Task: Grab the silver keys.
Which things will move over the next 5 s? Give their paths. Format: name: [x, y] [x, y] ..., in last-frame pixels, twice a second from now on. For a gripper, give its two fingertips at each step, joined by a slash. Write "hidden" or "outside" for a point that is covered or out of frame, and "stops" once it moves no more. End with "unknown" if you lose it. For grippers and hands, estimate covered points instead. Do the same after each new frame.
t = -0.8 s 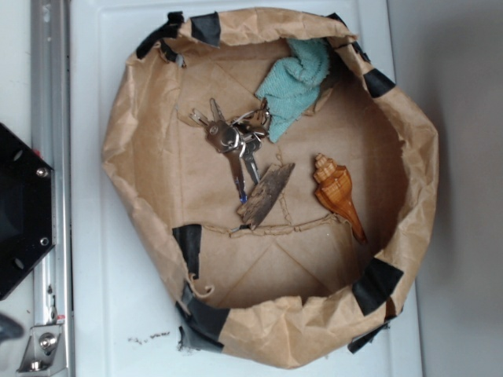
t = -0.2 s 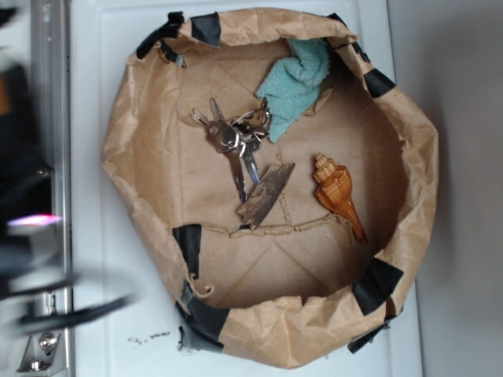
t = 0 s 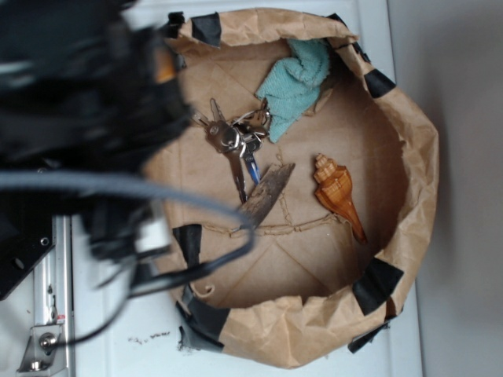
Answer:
silver keys: [235, 141] [235, 141] [235, 141] [235, 141] [235, 141] [238, 139] [244, 137] [249, 135] [223, 149] [194, 158] [192, 156]
black robot gripper: [140, 229]/[118, 82] [223, 205]/[198, 84] [243, 186]/[220, 92] [244, 170]/[225, 104] [240, 152]/[230, 120] [243, 142]/[237, 126] [250, 138]/[244, 123] [257, 135]/[252, 119] [223, 143]/[218, 127] [186, 146]/[180, 131] [190, 140]/[184, 125]

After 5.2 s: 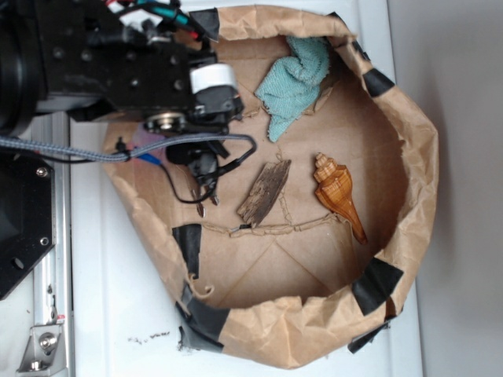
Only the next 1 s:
black robot gripper: [195, 137]/[189, 122] [237, 126]/[231, 108] [279, 115]/[273, 94]

